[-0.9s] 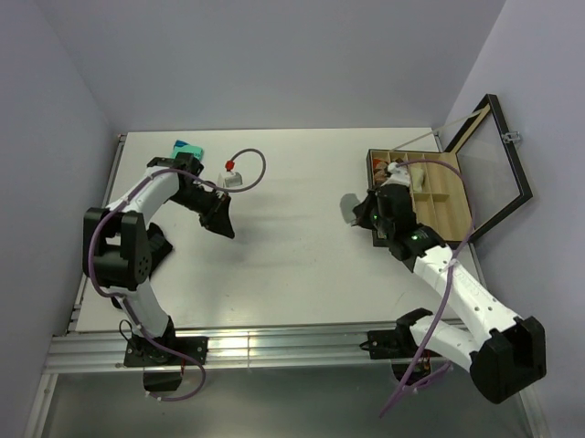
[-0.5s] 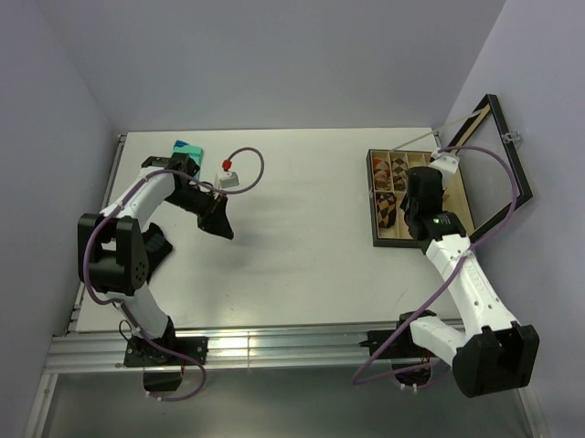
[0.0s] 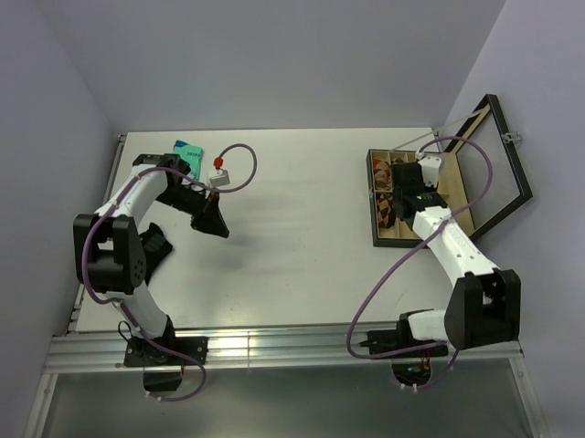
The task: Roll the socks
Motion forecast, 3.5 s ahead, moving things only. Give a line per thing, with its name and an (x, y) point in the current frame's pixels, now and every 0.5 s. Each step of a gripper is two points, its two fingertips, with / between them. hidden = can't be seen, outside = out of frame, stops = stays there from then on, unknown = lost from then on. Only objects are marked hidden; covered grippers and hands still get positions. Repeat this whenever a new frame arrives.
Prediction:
robot's left gripper: (229, 233)/(229, 235) (229, 232)/(229, 234) (228, 232)/(229, 234) (228, 231)/(229, 233) (229, 231)/(229, 233) (228, 228)/(229, 230) (212, 211)/(216, 215) (202, 207)/(208, 212)
robot's right gripper: (428, 210)/(428, 210) (416, 216)/(416, 216) (407, 222)/(407, 222) (407, 224)/(407, 224) (402, 223)/(409, 227) (403, 217)/(415, 224) (385, 197)/(402, 204) (336, 219)/(353, 219)

